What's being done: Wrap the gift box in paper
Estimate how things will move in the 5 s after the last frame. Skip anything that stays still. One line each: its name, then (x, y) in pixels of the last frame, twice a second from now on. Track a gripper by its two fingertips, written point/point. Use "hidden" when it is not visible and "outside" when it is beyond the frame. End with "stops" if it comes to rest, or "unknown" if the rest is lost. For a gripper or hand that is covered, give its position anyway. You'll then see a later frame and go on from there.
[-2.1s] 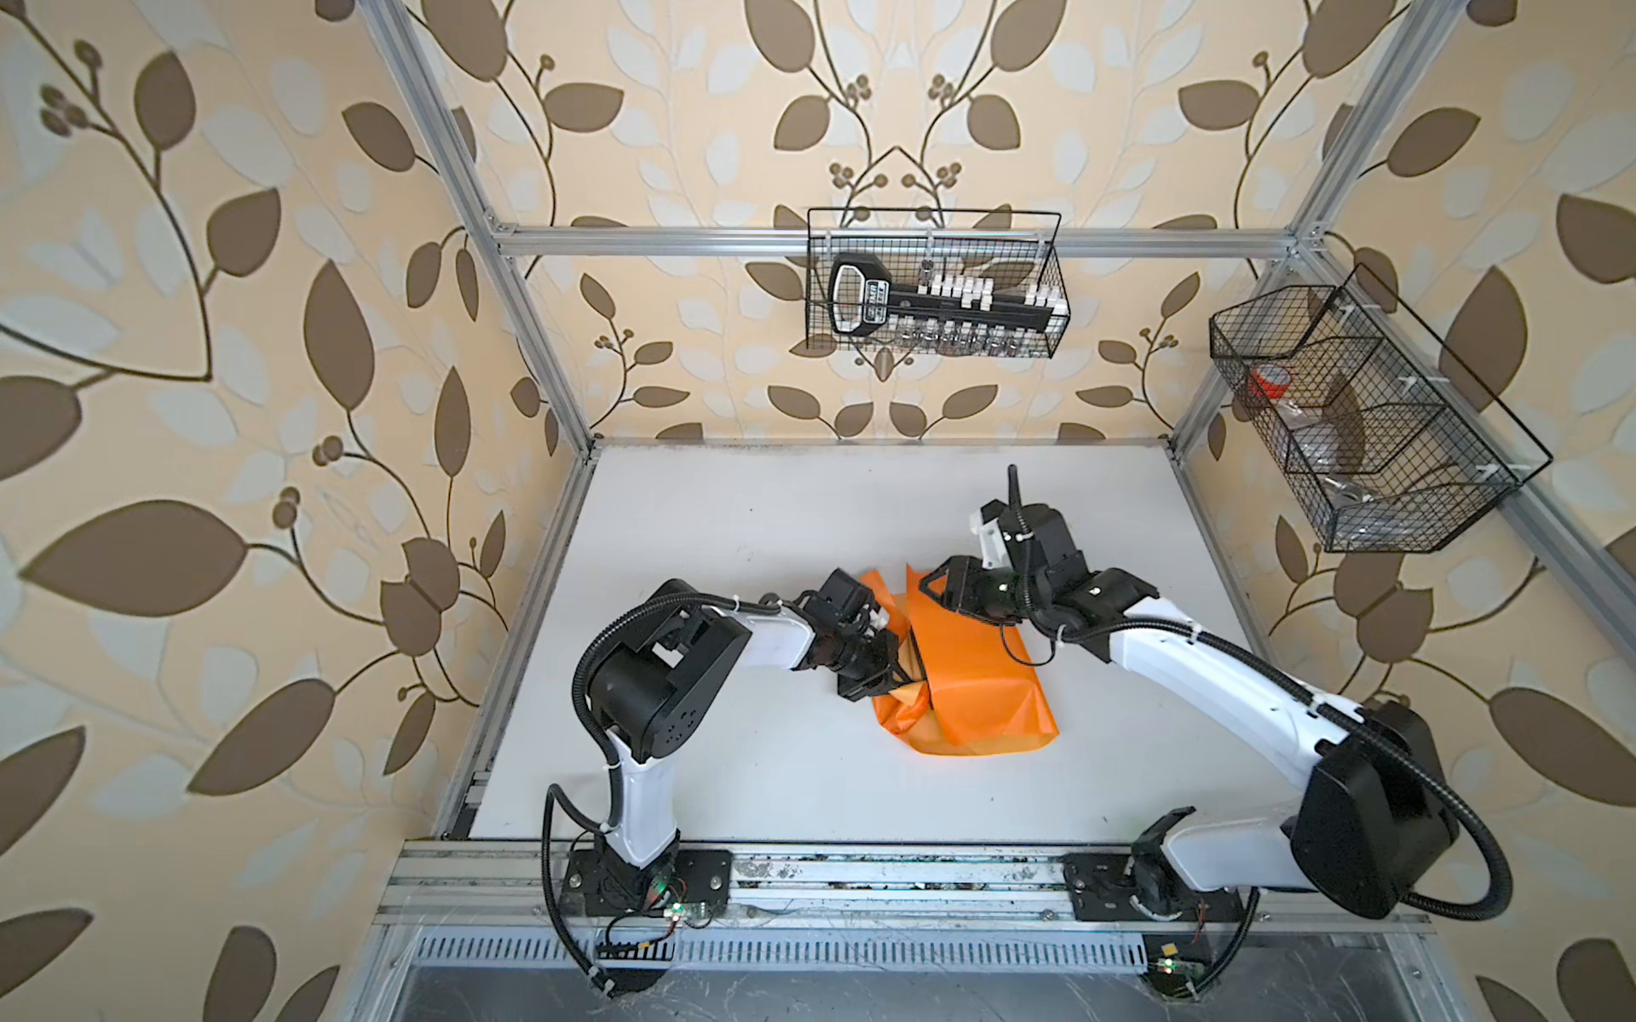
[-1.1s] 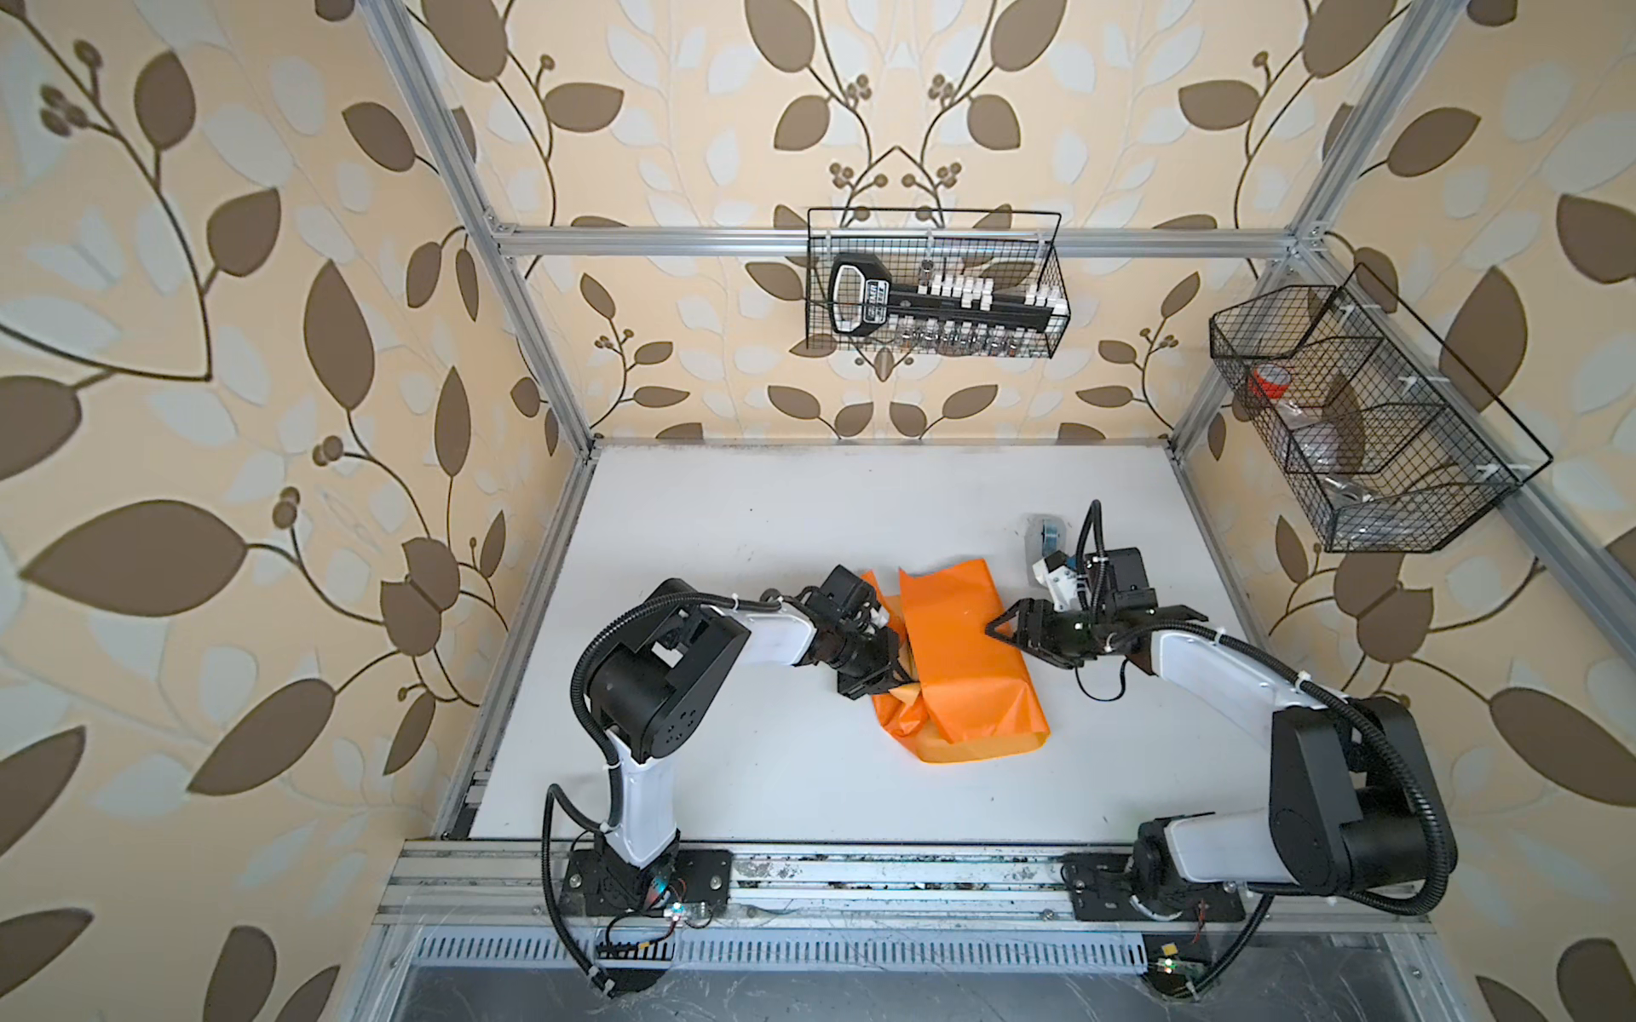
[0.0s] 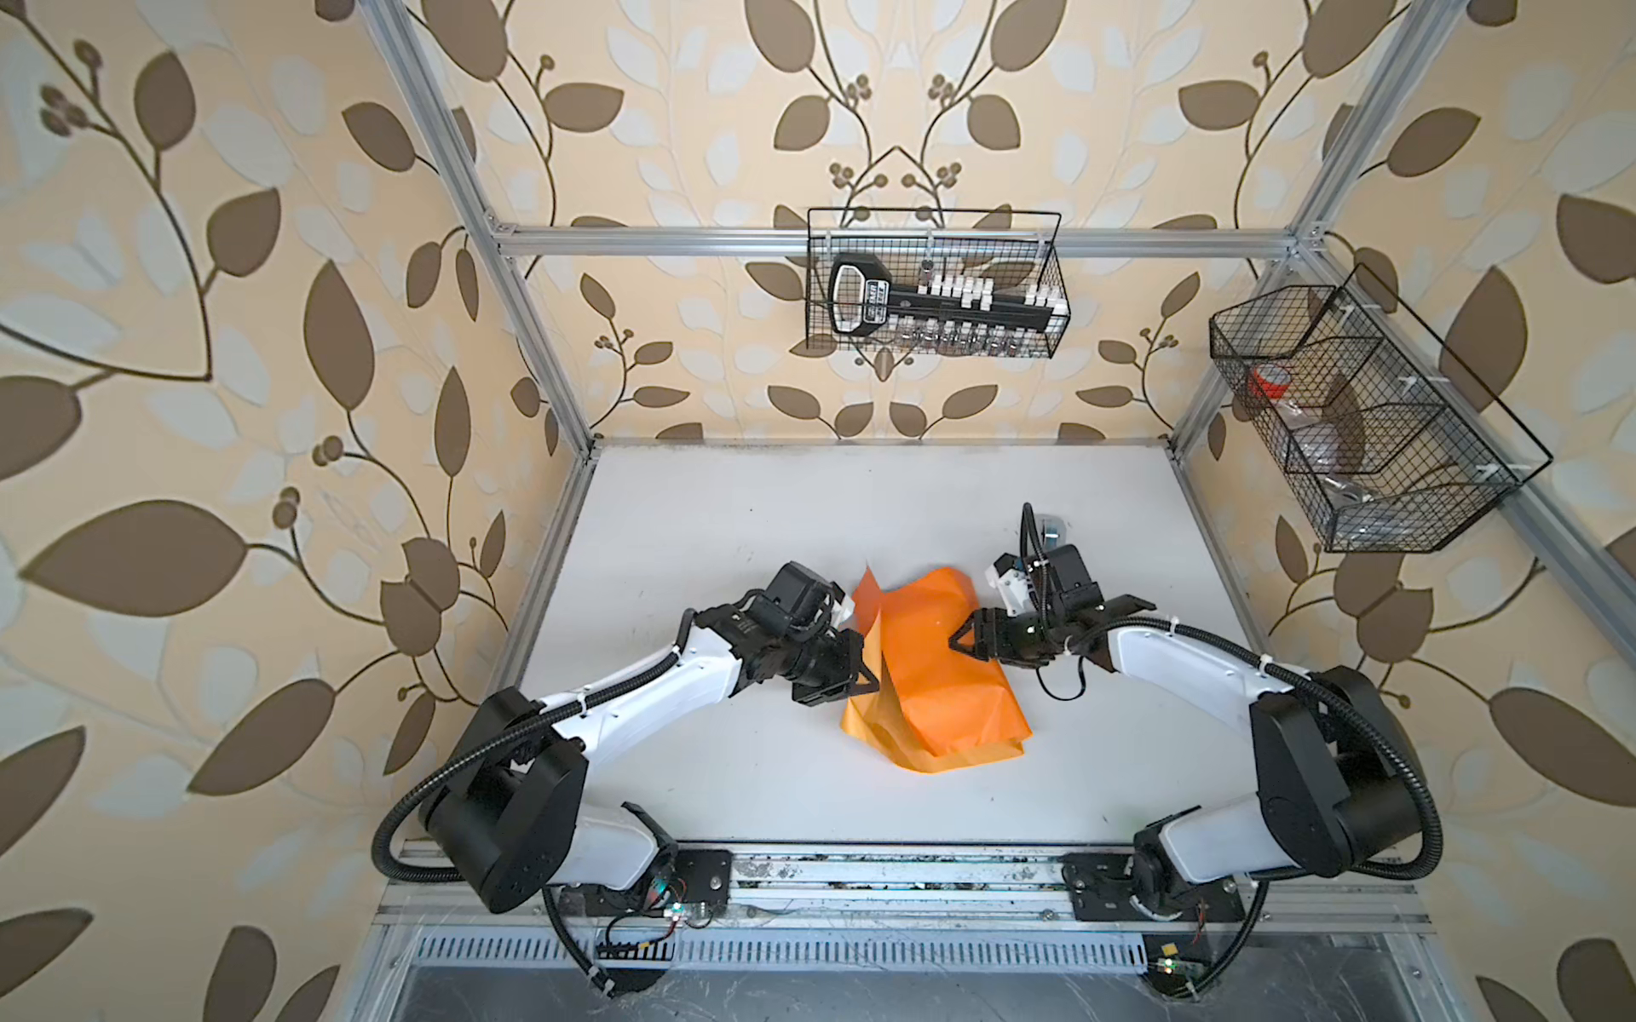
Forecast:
robot's left gripper: (876, 686)/(877, 686) (890, 665)/(891, 664) (926, 669)/(927, 669) (925, 676)/(948, 670) (927, 679)/(970, 663) (923, 671)/(964, 659) (939, 665)/(959, 659) (943, 672)/(953, 669) (943, 674)/(952, 670) (916, 677)/(960, 663) (841, 685)/(900, 680)
robot's right gripper: (952, 643)/(983, 649) (941, 645)/(973, 649) (932, 646)/(965, 648) (931, 645)/(963, 648) (931, 642)/(961, 648) (937, 647)/(966, 654) (969, 625)/(992, 634) (935, 631)/(958, 639) (924, 633)/(939, 639) (923, 634)/(923, 634) (913, 606)/(914, 607)

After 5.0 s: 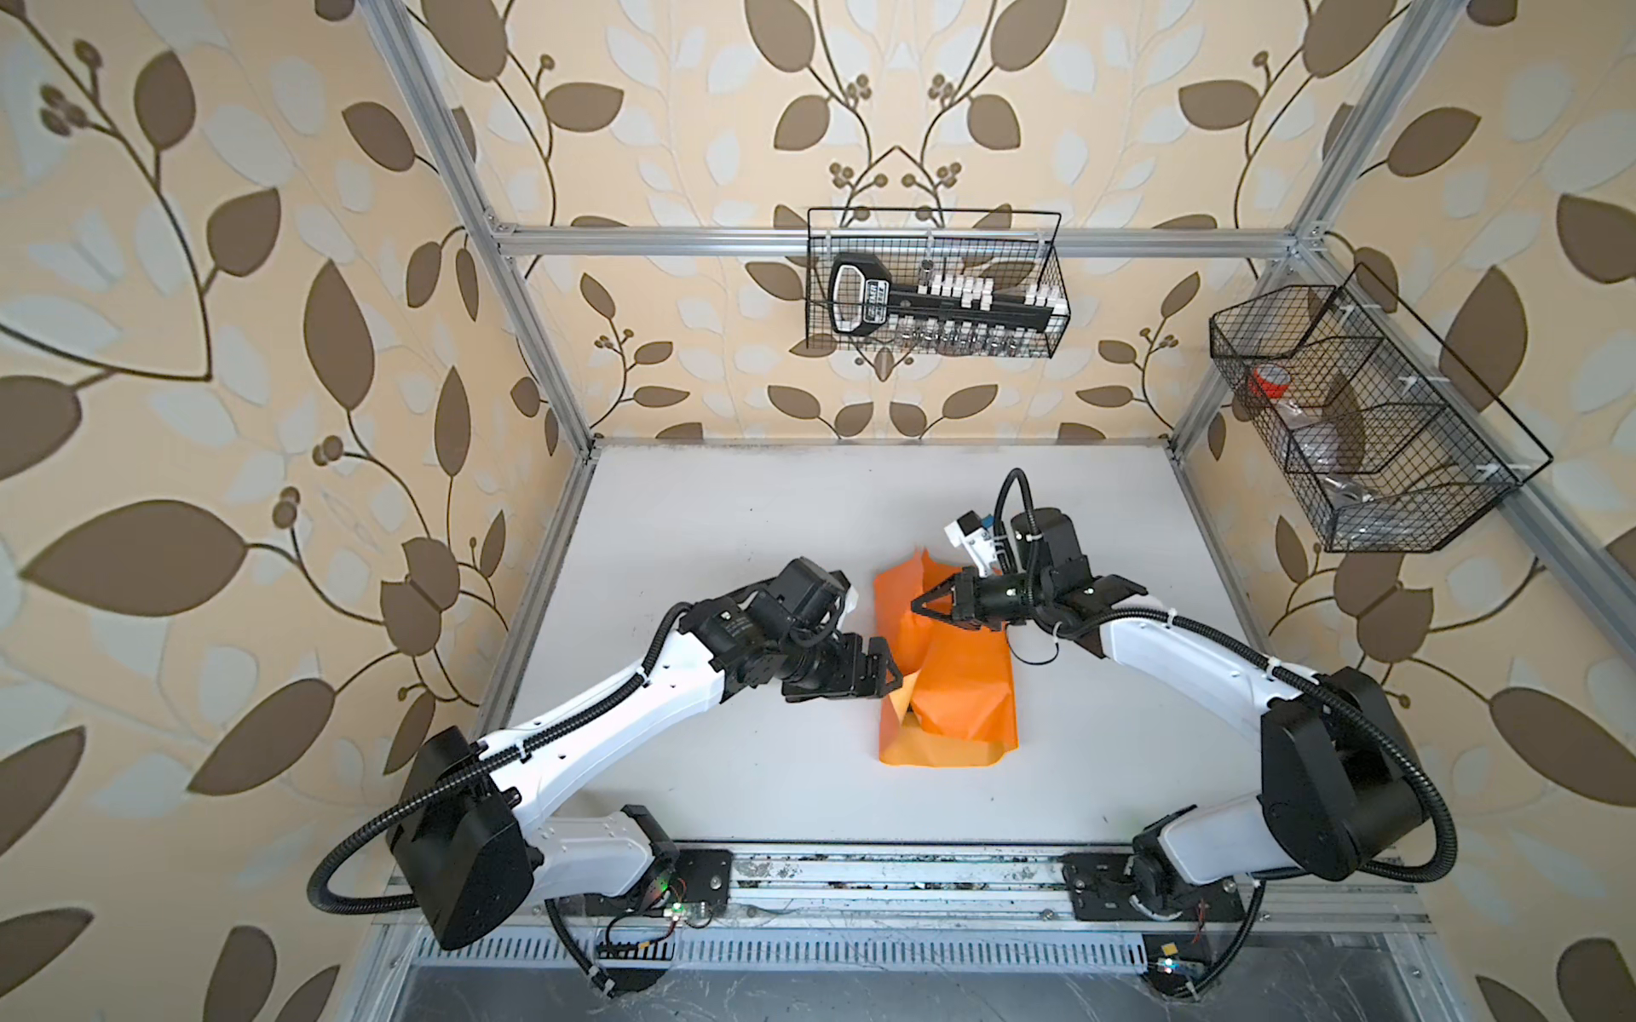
robot's left gripper: (841, 685)/(900, 680) (832, 650)/(889, 644) (852, 626)/(899, 628) (870, 641)/(898, 645) (877, 646)/(878, 647) (865, 658)/(865, 658) (855, 668)/(856, 669) stops
robot's right gripper: (913, 607)/(914, 607) (874, 605)/(875, 605) (877, 599)/(878, 599) (876, 599)/(877, 599) (873, 599)/(878, 601) (931, 577)/(944, 580) (913, 604)/(937, 600) (912, 613)/(937, 607) (913, 614)/(933, 609) stops

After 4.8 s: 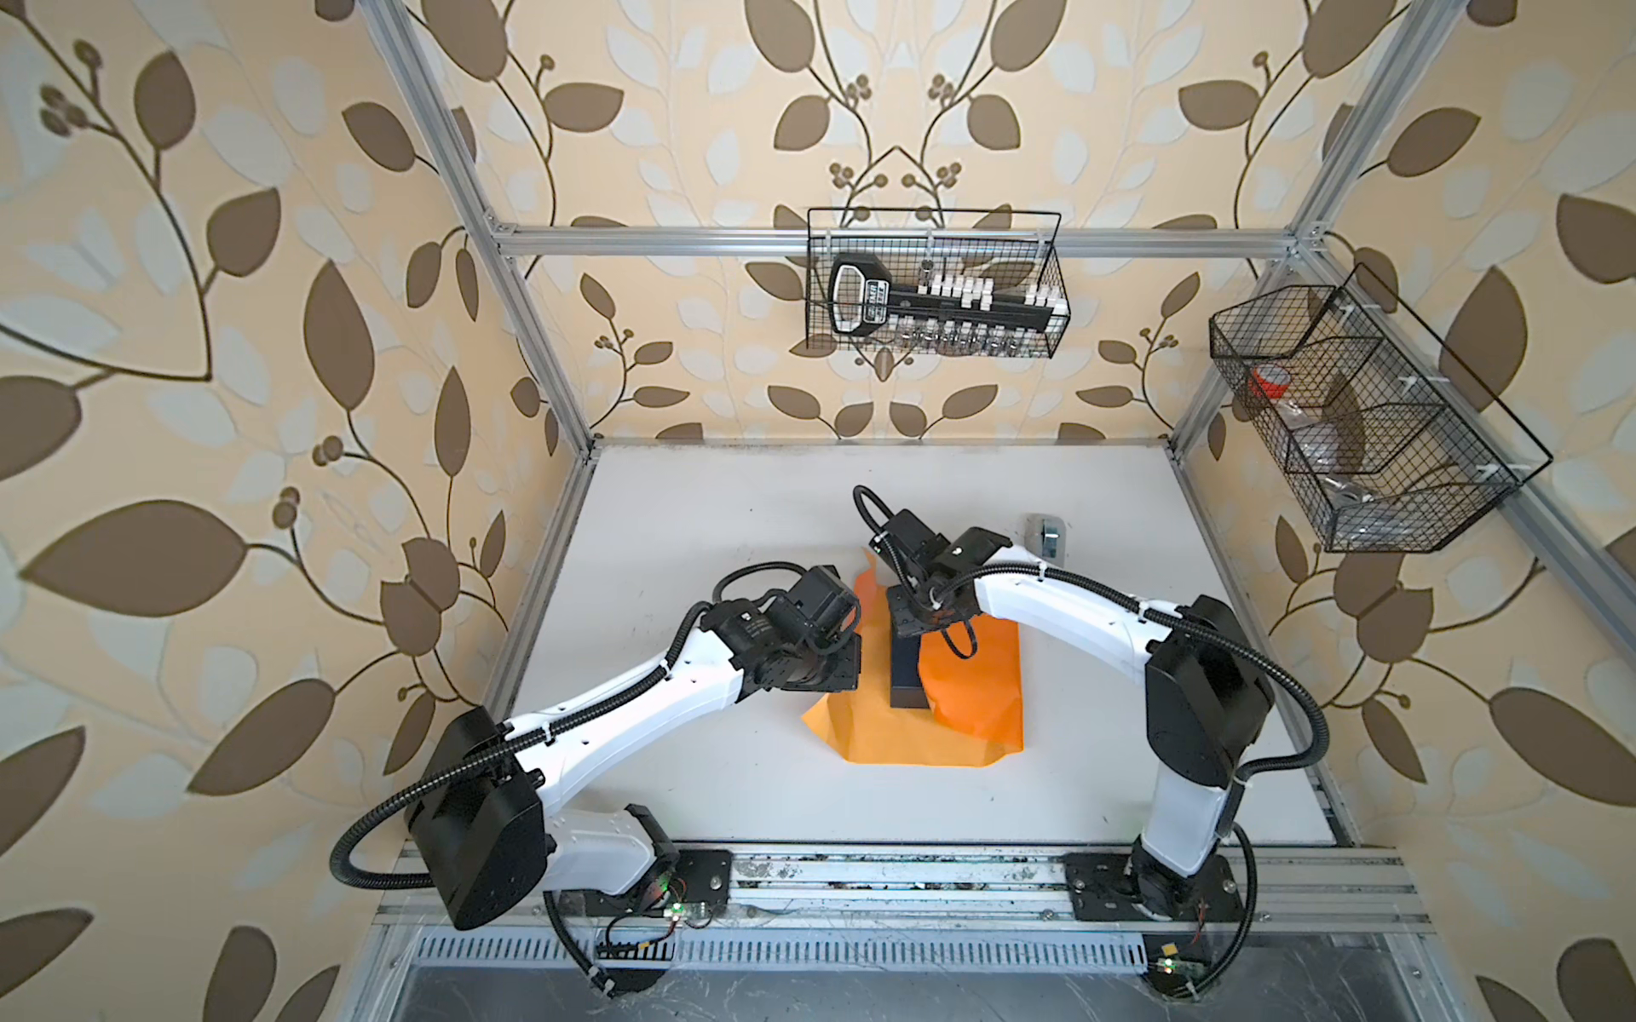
robot's left gripper: (845, 669)/(847, 669) (842, 665)/(843, 665) (836, 663)/(837, 663) (836, 664)/(837, 664) (836, 664)/(837, 664) (835, 665)/(836, 665) (843, 664)/(844, 664) (874, 654)/(874, 654) (902, 658)/(903, 658) (914, 663)/(915, 662) (912, 670)/(913, 670)
robot's right gripper: (917, 616)/(918, 615) (904, 609)/(936, 604) (908, 678)/(936, 667) (921, 694)/(932, 689) (916, 681)/(917, 680) (875, 705)/(876, 704) (880, 705)/(881, 704) (875, 710)/(876, 710) (881, 713)/(882, 713) (879, 711)/(885, 711) (917, 669)/(940, 671)

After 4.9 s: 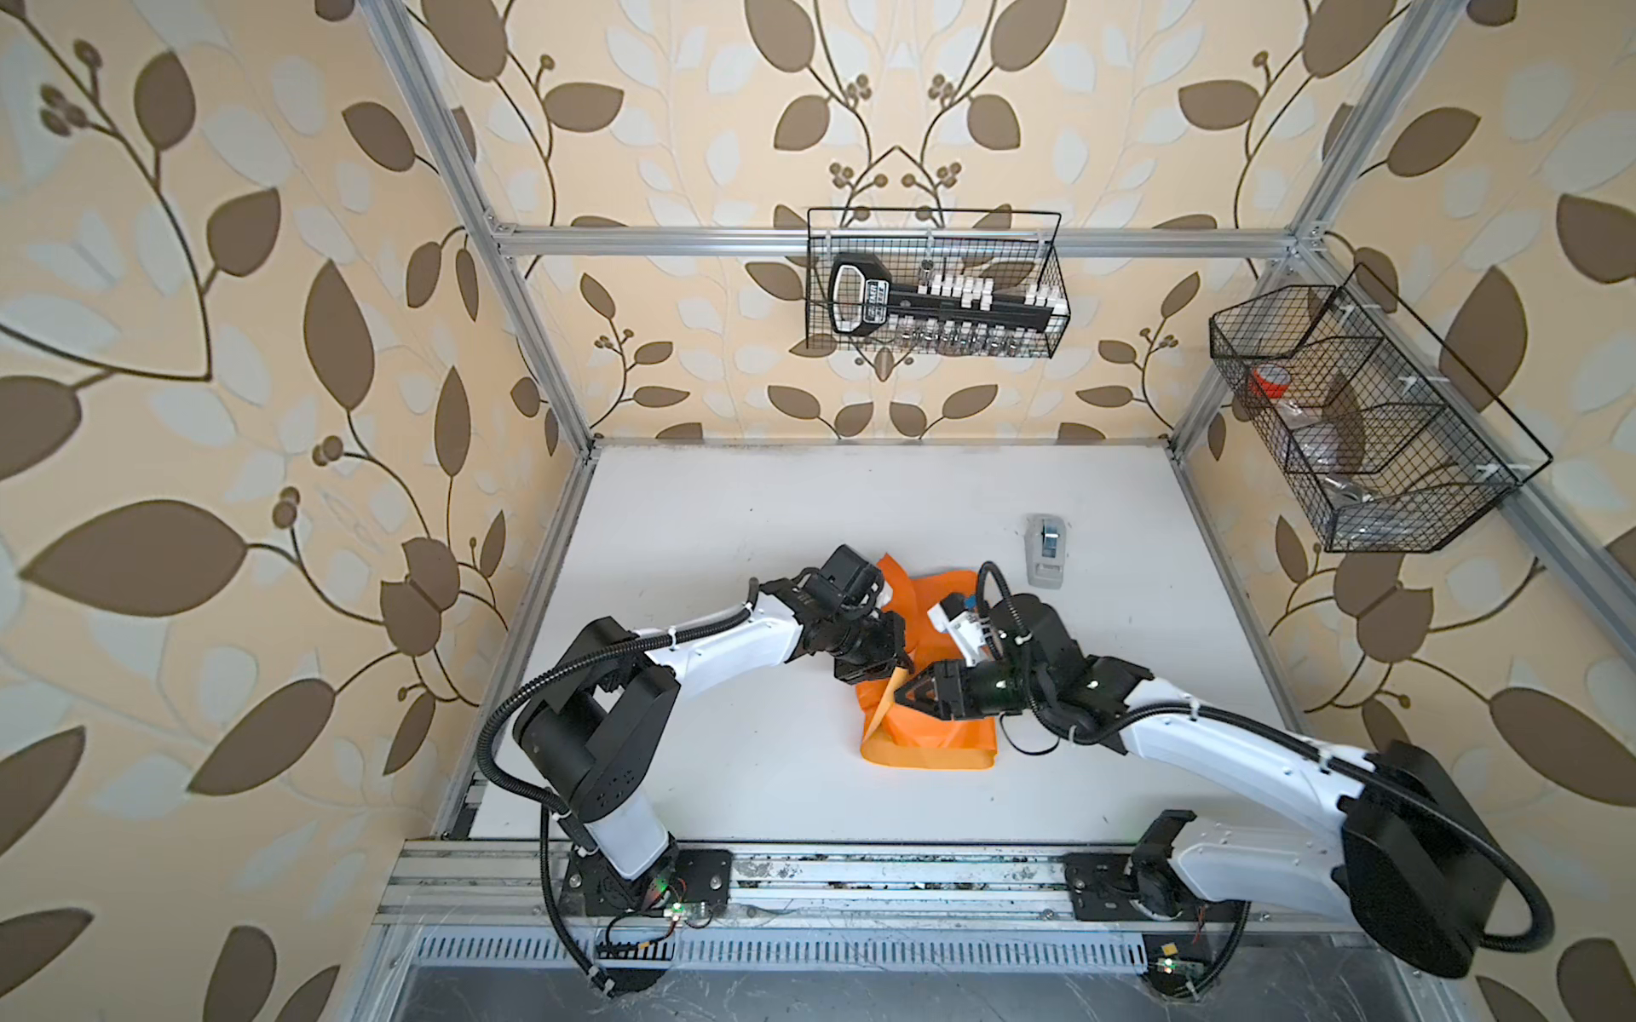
orange wrapping paper: (928, 667) (928, 667) (925, 667) (922, 669) (928, 682) (920, 690) (918, 690) stops
robot's left gripper: (912, 670)/(913, 670) (912, 670)/(913, 670) (912, 670)/(913, 670) (920, 651)/(921, 650) (938, 663)/(938, 663) (941, 671)/(942, 671) (936, 671)/(936, 671) (933, 666)/(942, 664) (912, 672)/(929, 668) (863, 678)/(897, 674) (818, 680)/(859, 672)
robot's right gripper: (896, 697)/(914, 697) (973, 633)/(1004, 650) (954, 642)/(977, 656) (942, 654)/(963, 664) (931, 655)/(955, 665) (926, 658)/(951, 666) (927, 660)/(954, 668) (926, 663)/(954, 673) (923, 657)/(954, 666) (935, 639)/(968, 644) (937, 638)/(969, 640)

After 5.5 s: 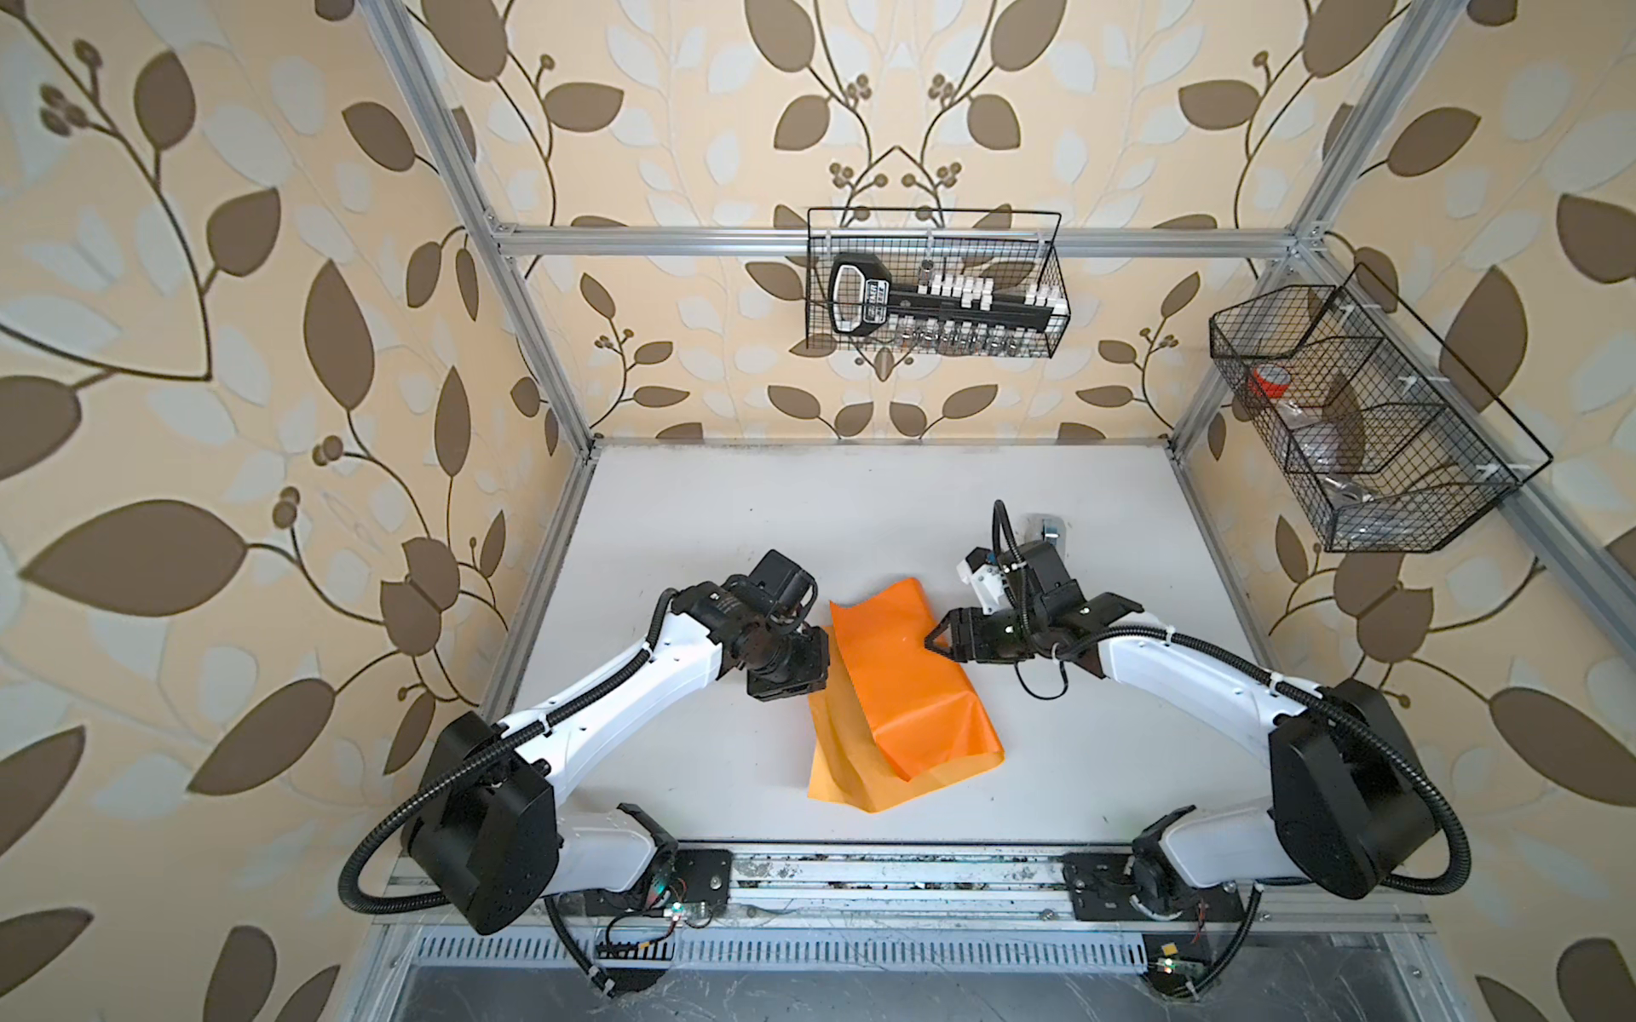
robot's left gripper: (822, 685)/(823, 684) (842, 652)/(843, 651) (813, 686)/(814, 685) (795, 674)/(796, 673) (815, 634)/(816, 634) (837, 640)/(837, 640) (862, 636)/(863, 636) (874, 642)/(875, 641) (875, 648)/(876, 647) (879, 647)/(879, 647) (892, 644)/(893, 644)
robot's right gripper: (928, 642)/(957, 644) (922, 656)/(948, 658) (901, 662)/(922, 662) (866, 672)/(884, 670) (864, 652)/(882, 652) (854, 644)/(870, 645) (853, 639)/(868, 641) (874, 608)/(891, 613) (968, 640)/(994, 651) (979, 685)/(989, 691) (958, 671)/(969, 676)

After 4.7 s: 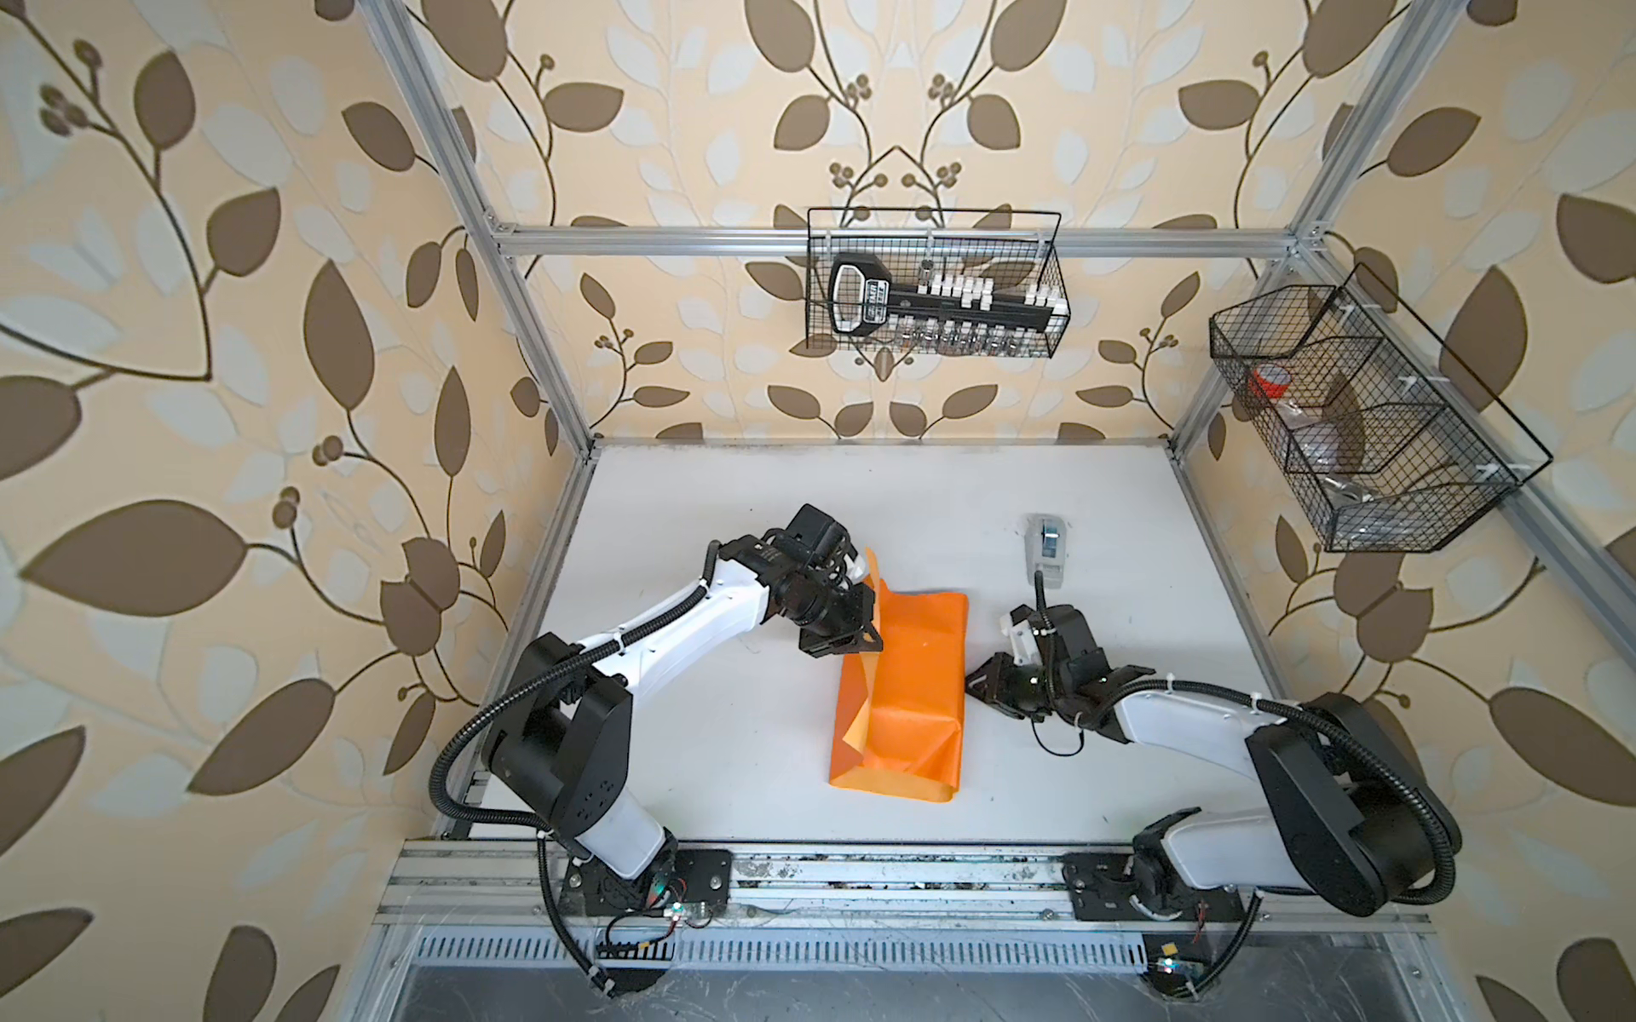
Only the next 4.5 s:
robot's left gripper: (881, 648)/(882, 647) (897, 650)/(897, 650) (917, 658)/(918, 658) (917, 677)/(918, 677) (918, 677)/(943, 671) (925, 676)/(954, 667) (927, 676)/(953, 668) (925, 673)/(953, 665) (901, 677)/(924, 674) (909, 686)/(928, 682)
robot's right gripper: (963, 685)/(973, 690) (953, 669)/(963, 673) (943, 673)/(955, 678) (941, 676)/(953, 680) (940, 676)/(952, 680) (951, 656)/(973, 666) (939, 667)/(961, 676) (934, 670)/(946, 674) (933, 669)/(943, 673) (978, 621)/(989, 627)

